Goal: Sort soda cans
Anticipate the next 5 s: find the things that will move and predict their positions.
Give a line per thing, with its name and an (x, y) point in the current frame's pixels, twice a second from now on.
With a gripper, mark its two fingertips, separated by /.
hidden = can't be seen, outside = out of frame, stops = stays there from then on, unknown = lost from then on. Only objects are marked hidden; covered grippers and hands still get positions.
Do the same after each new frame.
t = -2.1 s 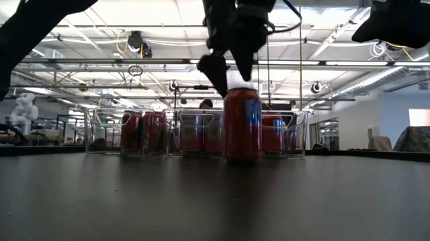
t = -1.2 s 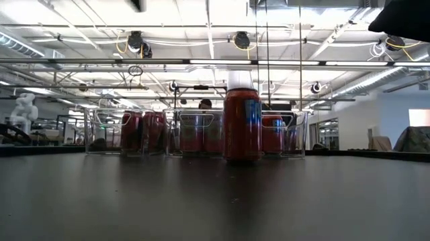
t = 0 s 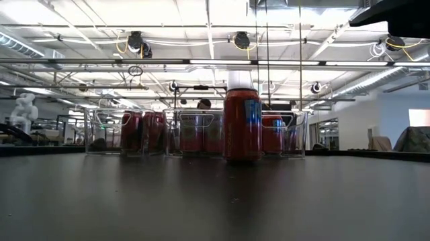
red soda can: hidden hidden hidden hidden hidden hidden (168, 65) (192, 113) (203, 125) (206, 126) (209, 127)
robot's left gripper: outside outside outside outside outside (42, 44)/(25, 11) (168, 66)/(182, 47) (182, 114)/(200, 106) (198, 117)/(216, 112) (198, 120)/(218, 115) (197, 122)/(222, 115)
robot's right gripper: outside/(353, 22) outside/(352, 22) outside/(352, 21) outside/(352, 20) outside/(352, 20) outside/(352, 20) outside/(400, 1) outside/(406, 5) outside/(406, 12) stops

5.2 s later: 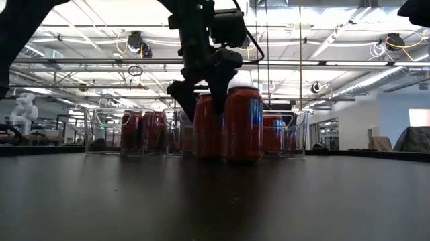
robot's left gripper: (196, 122)/(221, 112) (174, 75)/(193, 55) (150, 28)/outside (110, 68)/(68, 14) (64, 63)/outside (56, 51)/outside (49, 49)/outside (54, 43)/outside (58, 45)/outside (59, 44)/outside (59, 41)/outside
robot's right gripper: outside/(405, 11) outside/(404, 10) outside/(359, 27) outside/(296, 26) (301, 1)/(325, 25) (398, 58)/outside outside outside outside outside outside

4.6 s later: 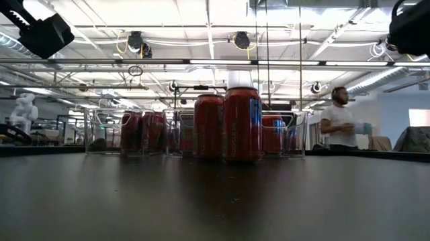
red and black soda can: hidden hidden (358, 35) (265, 52) (172, 68) (173, 106) (168, 121) (161, 123) stops
robot's left gripper: (59, 43)/outside (59, 41)/outside (48, 24)/outside (38, 15)/outside (37, 2)/outside (38, 3)/outside (38, 1)/outside (35, 0)/outside outside outside outside
robot's right gripper: outside outside (354, 8)/(384, 28) outside (166, 43)/(192, 63) (163, 84)/(192, 98) (159, 98)/(192, 111) (157, 96)/(192, 110) (179, 46)/(210, 68) outside outside

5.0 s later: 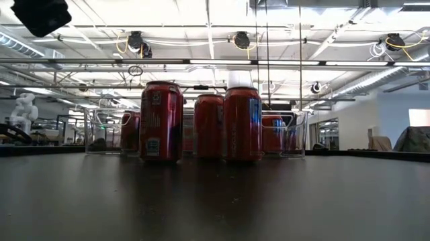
red and black soda can: hidden hidden hidden hidden hidden (376, 36) (218, 16) (197, 63) (197, 86) (197, 109) (197, 118)
robot's left gripper: outside (70, 2)/outside (70, 3)/outside (70, 6)/outside (64, 52)/outside (62, 81)/(16, 47) stops
robot's right gripper: outside outside outside outside outside outside/(402, 28) outside (185, 59)/(219, 76) (176, 104)/(212, 112) (176, 106)/(216, 114) (173, 105)/(217, 114)

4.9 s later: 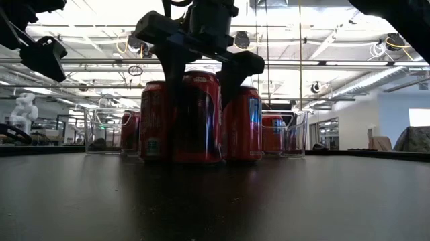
red soda can: (210, 127) (210, 127) (210, 127) (210, 127) (210, 127) (211, 127) (212, 127) (234, 117) (256, 106) (274, 102) (276, 121)
robot's left gripper: (62, 80)/(16, 46) (62, 80)/(16, 46) (62, 80)/(16, 46) (62, 80)/(16, 46) (62, 81)/(16, 47) (62, 81)/(17, 48) (62, 81)/(17, 48) (62, 81)/(17, 47) (62, 81)/(17, 48) (62, 81)/(17, 47) (72, 79)/(35, 50)
robot's right gripper: (174, 105)/(216, 114) (168, 77)/(216, 94) (173, 40)/(211, 60) (187, 65)/(218, 78) (194, 88)/(224, 96) (194, 106)/(226, 113) (199, 117)/(225, 122) (194, 83)/(217, 93) (243, 47)/(263, 52) (261, 99)/(280, 100) (264, 122)/(283, 124)

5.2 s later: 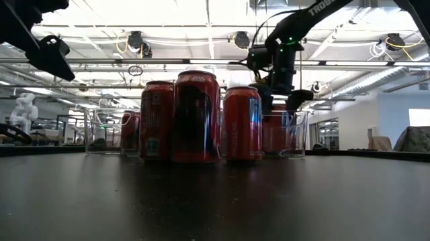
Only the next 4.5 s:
robot's right gripper: (266, 122)/(284, 124) (272, 127)/(291, 129) (268, 128)/(290, 129) (266, 104)/(290, 110) (262, 45)/(288, 62) (228, 20)/(259, 51) (226, 51)/(264, 65) (224, 94)/(259, 100) (225, 120)/(261, 125) (227, 121)/(258, 125)

